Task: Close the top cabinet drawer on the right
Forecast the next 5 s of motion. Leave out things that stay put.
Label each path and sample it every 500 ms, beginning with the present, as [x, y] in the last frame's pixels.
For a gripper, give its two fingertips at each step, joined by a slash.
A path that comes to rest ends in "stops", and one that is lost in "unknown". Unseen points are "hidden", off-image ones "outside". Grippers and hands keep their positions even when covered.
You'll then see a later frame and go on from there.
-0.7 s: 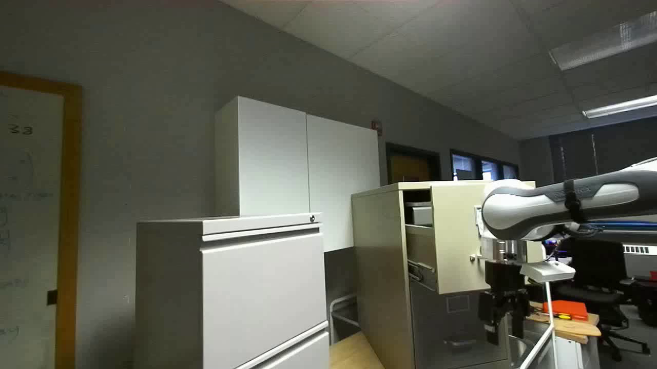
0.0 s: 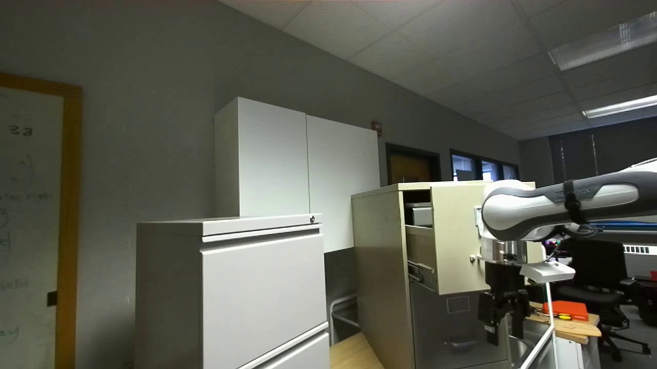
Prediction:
beige filing cabinet drawer: [475, 236] [475, 236] [475, 236] [475, 236] [475, 236] [475, 236] [475, 236] [471, 235] [464, 234] [458, 233] [454, 232]
gripper: [517, 338]/[494, 343] [513, 331]/[484, 334] [500, 307]/[473, 305] [481, 275]/[474, 274] [476, 241]/[476, 241] [488, 222]/[488, 222] [490, 213]/[490, 212] [484, 212]/[484, 212] [470, 212]/[470, 212] [458, 212]/[458, 212] [453, 212]/[453, 212]

